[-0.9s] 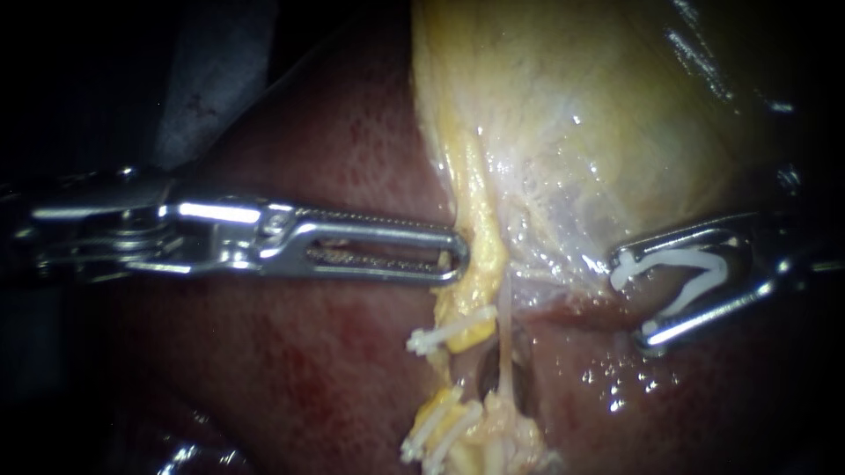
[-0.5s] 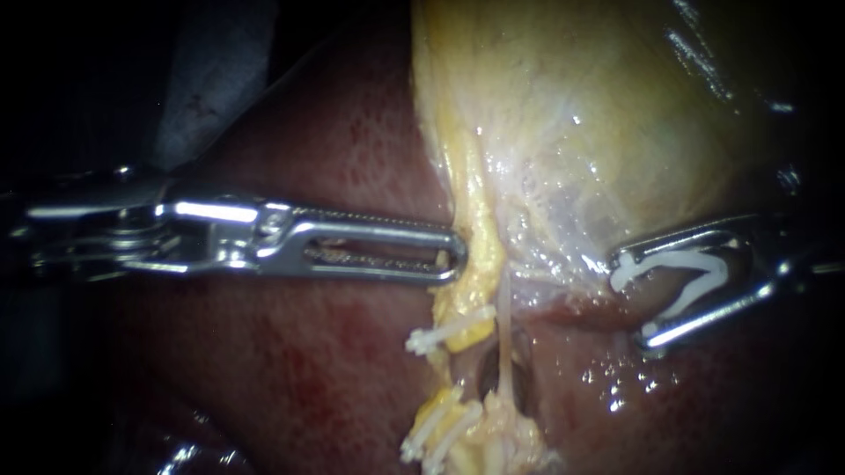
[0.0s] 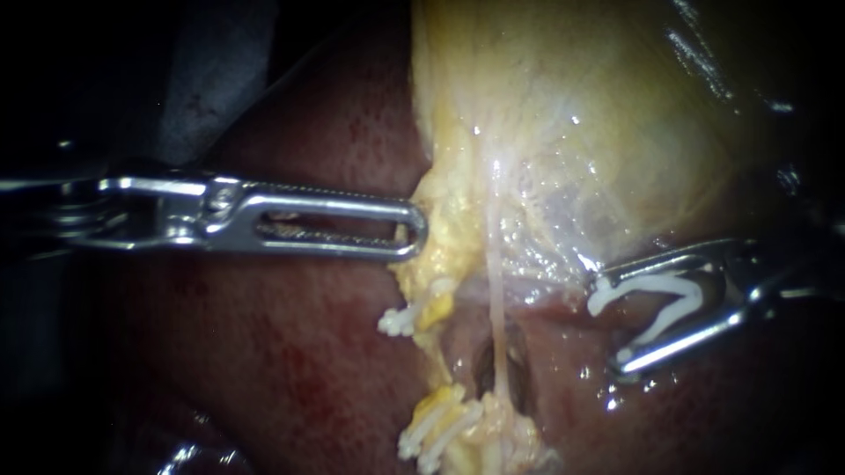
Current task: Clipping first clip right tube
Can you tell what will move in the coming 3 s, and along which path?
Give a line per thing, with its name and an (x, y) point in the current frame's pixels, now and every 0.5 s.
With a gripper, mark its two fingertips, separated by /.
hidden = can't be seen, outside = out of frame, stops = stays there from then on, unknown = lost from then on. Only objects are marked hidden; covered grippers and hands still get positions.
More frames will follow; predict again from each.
white surgical clip: (650, 314) (613, 331) (580, 352) (545, 361) (520, 357) (508, 356) (504, 364)
left gripper: (426, 234)/(420, 224) (400, 224)/(393, 216) (402, 229)/(395, 220) stops
right gripper: (589, 280)/(618, 372) (553, 298)/(578, 393) (525, 322)/(545, 410) (496, 332)/(512, 416) (473, 329)/(486, 408) (461, 332)/(474, 406) (455, 365)/(461, 393)

